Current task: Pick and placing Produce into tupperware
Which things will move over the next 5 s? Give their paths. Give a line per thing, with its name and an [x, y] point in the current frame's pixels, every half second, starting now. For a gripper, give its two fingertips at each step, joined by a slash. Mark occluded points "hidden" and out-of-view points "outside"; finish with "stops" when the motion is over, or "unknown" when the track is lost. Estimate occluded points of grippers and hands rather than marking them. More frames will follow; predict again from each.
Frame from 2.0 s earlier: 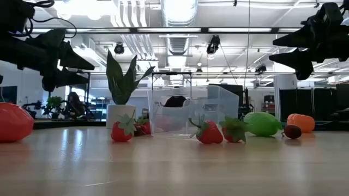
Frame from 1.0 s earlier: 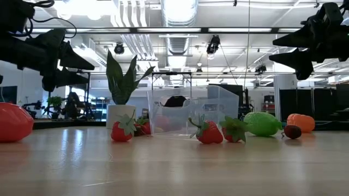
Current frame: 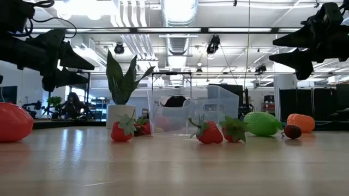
robot's left gripper: [87, 84]/[92, 75] [87, 84]/[92, 75] [88, 83]/[93, 73] [94, 67]/[98, 53] [94, 67]/[98, 52] [94, 66]/[98, 51] [94, 64]/[98, 48] stops
robot's right gripper: [273, 45]/[269, 58] [272, 44]/[269, 58] [272, 27]/[269, 45] outside outside [273, 21]/[286, 30] [310, 57]/[322, 57] outside [333, 77]/[344, 77] [323, 80]/[338, 79] outside

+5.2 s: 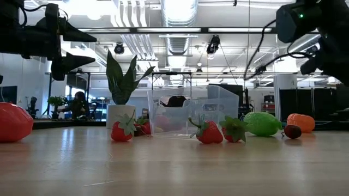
peach-coloured round fruit: hidden hidden hidden hidden hidden hidden hidden hidden [266, 86] [206, 92] [188, 119]
robot's right gripper: outside [348, 99]/outside outside [343, 115]/outside outside outside outside [345, 129]/outside [227, 73]/[245, 80] [197, 82]/[215, 89] [216, 82]/[237, 85]

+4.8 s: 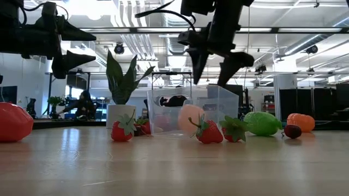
peach-coloured round fruit: [191, 118] [182, 120] [177, 121] stops
red bell pepper: [9, 122] [9, 122] [9, 122] [9, 122] [9, 122] [9, 122] [9, 122] [8, 122] [9, 122] [9, 122] [32, 100]
robot's left gripper: [96, 61]/[97, 45] [96, 61]/[97, 45] [96, 58]/[97, 42] [96, 46]/[96, 26] [61, 83]/[53, 68] [41, 86]/[14, 81] [19, 97]/outside [20, 104]/outside [17, 116]/outside [16, 123]/outside [34, 109]/[13, 112]
robot's right gripper: [198, 84]/[219, 89] [251, 84]/[274, 84] [273, 91]/[299, 92] [266, 89]/[290, 90] [265, 86]/[288, 88] [265, 86]/[287, 88] [264, 86]/[284, 88] stops

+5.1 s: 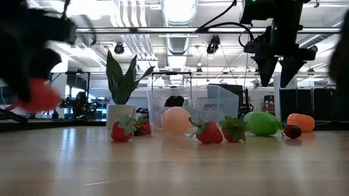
red bell pepper: [37, 96] [108, 85] [179, 74] [200, 94] [205, 116] stops
small orange pumpkin: [300, 123] [300, 123] [300, 123] [300, 123] [300, 123] [300, 123] [300, 123] [298, 122] [279, 102] [225, 76] [221, 116]
robot's left gripper: [50, 96]/[35, 97] [147, 65]/[146, 54] [194, 80]/[194, 68] [186, 82]/[189, 62] [155, 63]/[155, 43] [128, 55]/[125, 35] [116, 61]/[113, 43] [115, 58]/[113, 39] [116, 58]/[113, 40] stops
robot's right gripper: [265, 87]/[282, 87] [265, 81]/[284, 81] [280, 68]/[298, 70] [294, 79]/[313, 80] [299, 86]/[315, 87] [291, 108]/[311, 110] [290, 125]/[311, 123] [291, 130]/[308, 128] [268, 104]/[284, 107] [214, 70]/[225, 82] [217, 79]/[227, 86]

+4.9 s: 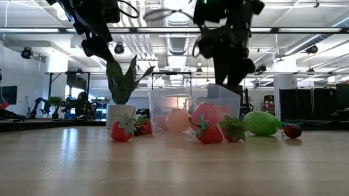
robot's left gripper: [113, 60]/[112, 42] [114, 60]/[111, 42] [114, 91]/[103, 83] [121, 122]/[115, 124] [124, 128]/[120, 131] [127, 130]/[125, 133] [127, 129]/[126, 131] [142, 83]/[141, 83] [177, 66]/[175, 63] [201, 80]/[202, 69] [167, 65]/[168, 49]
robot's right gripper: [218, 85]/[229, 92] [250, 76]/[260, 78] [291, 88]/[305, 90] [294, 91]/[309, 94] [293, 93]/[308, 95] [290, 92]/[306, 95] [289, 92]/[304, 95] [288, 92]/[303, 95] [281, 84]/[297, 88] [293, 71]/[305, 76] [293, 78]/[300, 87]

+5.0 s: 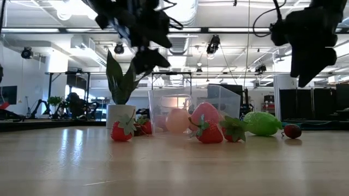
robot's left gripper: [167, 65]/[168, 49] [114, 66]/[112, 54] [100, 72]/[98, 60] [95, 85]/[92, 75] [93, 94]/[90, 86] [93, 91]/[90, 82] [89, 90]/[86, 79] [111, 75]/[111, 61] [118, 70]/[120, 57] stops
robot's right gripper: [293, 78]/[300, 87] [309, 98]/[314, 105] [315, 128]/[310, 124] [292, 125]/[291, 122] [291, 137]/[294, 133] [284, 131]/[301, 134] [278, 131]/[301, 135] [281, 132]/[295, 134] [277, 131]/[290, 133] [284, 137]/[297, 139] [285, 136]/[295, 138]

